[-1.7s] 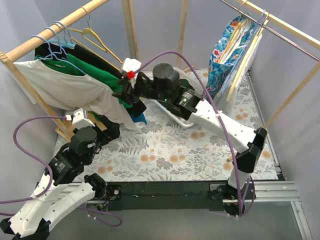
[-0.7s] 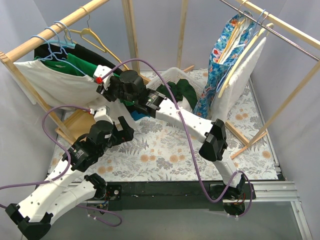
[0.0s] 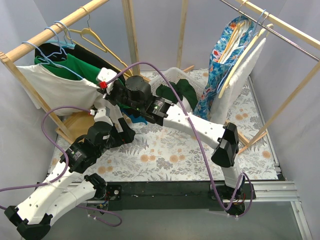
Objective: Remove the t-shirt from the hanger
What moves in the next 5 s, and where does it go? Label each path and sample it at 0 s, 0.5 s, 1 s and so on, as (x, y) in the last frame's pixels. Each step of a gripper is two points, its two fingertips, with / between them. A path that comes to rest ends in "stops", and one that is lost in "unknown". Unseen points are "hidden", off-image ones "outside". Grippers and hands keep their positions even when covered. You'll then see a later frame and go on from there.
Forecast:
white t-shirt: (73, 95) (75, 87) (90, 93) (122, 109) (149, 115) (155, 108) (162, 100) (145, 122) (148, 130) (156, 147) (155, 146)
light blue wire hanger: (57, 71) (63, 59) (78, 65) (114, 84) (147, 89) (156, 75) (166, 60) (139, 93) (139, 106) (143, 126) (143, 126)
robot's left gripper: (117, 136)/(134, 132) (117, 136)/(134, 132) (114, 131)/(131, 129) (110, 118)/(128, 119) (111, 113)/(129, 116) (111, 112)/(129, 115) (108, 109)/(126, 113) (113, 108)/(130, 113) (117, 108)/(135, 115) (122, 107)/(138, 118) (130, 115)/(144, 124)
robot's right gripper: (98, 88)/(98, 88) (100, 77)/(100, 77) (119, 86)/(120, 85) (155, 102)/(155, 102) (187, 109)/(187, 109) (201, 99)/(201, 99) (209, 95)/(209, 94) (173, 121)/(173, 121) (183, 129)/(183, 129) (182, 138)/(182, 138) (182, 138)/(182, 138)

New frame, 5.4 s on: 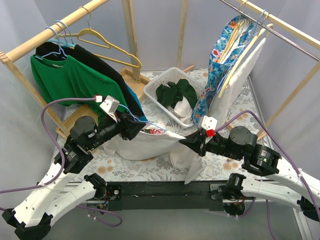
white t-shirt: (154, 146) (153, 148) (150, 146) (148, 148) (147, 149) (146, 149) (143, 149) (141, 151) (144, 156) (144, 155) (146, 154)
light blue wire hanger: (141, 126) (143, 127) (141, 128) (136, 134) (133, 137) (131, 138) (130, 138) (133, 136) (145, 139) (144, 138) (155, 129)
robot's left gripper: (139, 118)/(145, 123) (141, 121)/(142, 122) (138, 121)/(139, 122) (131, 130)/(131, 131) (126, 129)/(127, 130) (121, 134)/(122, 135) (119, 132)/(120, 133) (124, 127)/(125, 129) (138, 132)/(138, 133) (137, 135)/(137, 136) (122, 127)/(135, 138)
robot's right gripper: (179, 139)/(179, 139) (182, 136)/(182, 136) (182, 135)/(192, 123) (184, 133)/(197, 120) (191, 127)/(191, 127) (201, 121)/(201, 121) (189, 130)/(189, 130) (186, 137)/(195, 128) (177, 141)/(183, 125) (172, 144)/(172, 144) (188, 137)/(188, 137)

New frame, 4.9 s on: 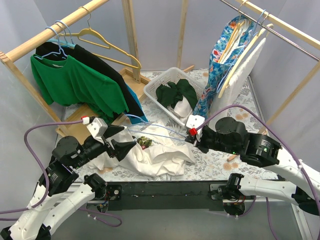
light blue wire hanger: (154, 130) (160, 128) (164, 123) (175, 108) (161, 82) (129, 54) (101, 42) (94, 42) (89, 41) (87, 42) (90, 44)
robot's left gripper: (124, 128)/(136, 141) (123, 128)/(133, 131) (123, 127)/(124, 127) (118, 127)/(119, 127) (119, 128)/(120, 128) (120, 129)/(122, 129) (122, 130)/(123, 130) (126, 130)/(128, 130) (128, 130)/(130, 130) (129, 130)/(130, 130) (132, 129)/(133, 129)
robot's right gripper: (185, 138)/(185, 138) (197, 137)/(197, 137) (203, 138)/(203, 138) (210, 129)/(210, 129) (192, 103)/(192, 103) (163, 76)/(163, 76) (132, 64)/(132, 64) (120, 62)/(120, 62) (116, 62)/(116, 62) (115, 64)/(115, 64) (117, 70)/(123, 62)

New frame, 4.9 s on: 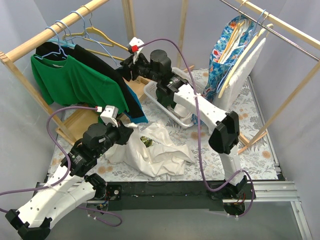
white t-shirt: (150, 151) (150, 151) (152, 152) (153, 152) (152, 152) (150, 152) (145, 152) (155, 146) (163, 116) (164, 86) (172, 88)
light blue wire hanger: (89, 44) (93, 47) stops
robot's left gripper: (131, 129)/(132, 129) (134, 128)/(136, 128) (148, 134)/(149, 134) (143, 143)/(155, 144) (128, 127)/(145, 128) (122, 129)/(139, 130) stops
robot's right gripper: (116, 69)/(121, 63) (127, 83)/(139, 68) (162, 122)/(175, 108) (164, 143)/(176, 131) (159, 146)/(172, 134) (154, 159)/(163, 146) (146, 154)/(150, 150) (163, 148)/(163, 148) (177, 104)/(177, 104) (175, 70)/(176, 70) (182, 76)/(183, 76)

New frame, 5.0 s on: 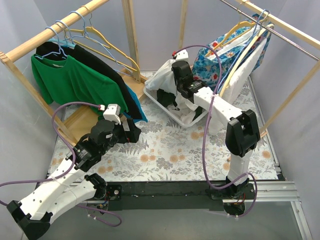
robot's left gripper: (122, 129)/(140, 130) (123, 129)/(141, 129) (122, 128)/(140, 129) (121, 128)/(139, 129) (121, 128)/(139, 129) (121, 128)/(139, 129) (121, 129)/(139, 129) (120, 129)/(138, 130) (116, 128)/(134, 128) stops
robot's right gripper: (182, 76)/(183, 76) (171, 90)/(171, 90) (168, 99)/(174, 97) (168, 99)/(177, 96) (171, 94)/(181, 90) (173, 81)/(185, 77) (157, 109)/(165, 101) (154, 116)/(162, 108) (151, 130)/(158, 122) (158, 106)/(160, 105) (175, 108)/(175, 108)

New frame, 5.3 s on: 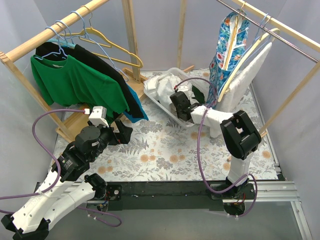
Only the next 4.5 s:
white t-shirt: (169, 92) (169, 94) (169, 95) (172, 98) (174, 101) (169, 101) (164, 100) stops
white plastic laundry basket: (178, 97) (178, 98) (179, 99) (180, 100) (181, 101) (176, 101) (170, 100) stops
robot's left gripper: (114, 128)/(132, 128) (114, 128)/(132, 128) (114, 128)/(132, 128) (113, 128)/(131, 128) (113, 128)/(131, 128) (113, 128)/(131, 128) (114, 127)/(132, 127) (113, 128)/(131, 128) (107, 129)/(125, 129) (108, 130)/(126, 128)
robot's right gripper: (185, 112)/(185, 112) (189, 110)/(189, 110) (169, 108)/(177, 104) (160, 110)/(168, 106) (162, 111)/(164, 110) (155, 115)/(156, 114) (154, 115)/(155, 113) (150, 120)/(160, 107) (155, 113)/(168, 100) (126, 83)/(136, 66)

